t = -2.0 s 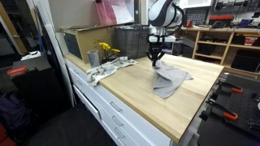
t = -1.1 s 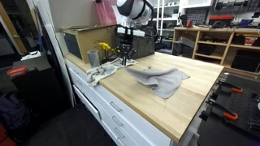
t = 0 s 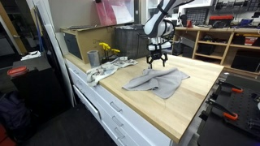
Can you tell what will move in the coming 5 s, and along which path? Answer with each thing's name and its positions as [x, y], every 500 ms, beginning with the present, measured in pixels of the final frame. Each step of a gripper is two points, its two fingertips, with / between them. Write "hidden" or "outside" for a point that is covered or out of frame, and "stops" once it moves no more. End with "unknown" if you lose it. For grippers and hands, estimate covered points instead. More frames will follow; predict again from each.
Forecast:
grey towel: [158, 82] [158, 82] [158, 82] [158, 82] [158, 82] [158, 82] [158, 82] [159, 81] [159, 79] [160, 77] [160, 77]
gripper: [163, 67]/[152, 68] [167, 64]/[156, 66] [159, 68]/[149, 70] [155, 69]/[145, 71] [155, 69]/[145, 71] [152, 70]/[146, 71] [148, 72]/[147, 73] [150, 68]/[149, 68] [154, 63]/[153, 63] [155, 59]/[154, 59] [157, 64]/[150, 64]

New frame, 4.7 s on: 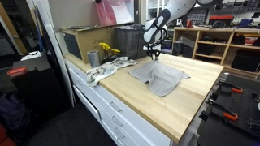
gripper: [156, 60]/[153, 60] [158, 65]/[150, 65] [169, 69]/[157, 69] [185, 76]/[173, 75] [195, 76]/[182, 76] [197, 75]/[183, 73] [201, 73]/[186, 72] [202, 76]/[188, 75] [198, 79]/[188, 78] [192, 78]/[190, 78] [193, 74]/[193, 74]

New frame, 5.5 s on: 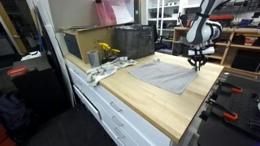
gripper: [199, 70]/[197, 70] [200, 66]/[190, 66] [190, 63]/[177, 63] [183, 62]/[171, 62] [181, 53]/[171, 54] [181, 42]/[173, 43] [181, 41]/[174, 42] [173, 33]/[165, 33] [172, 21]/[164, 20] [175, 17]/[167, 16] [180, 17]/[172, 17]

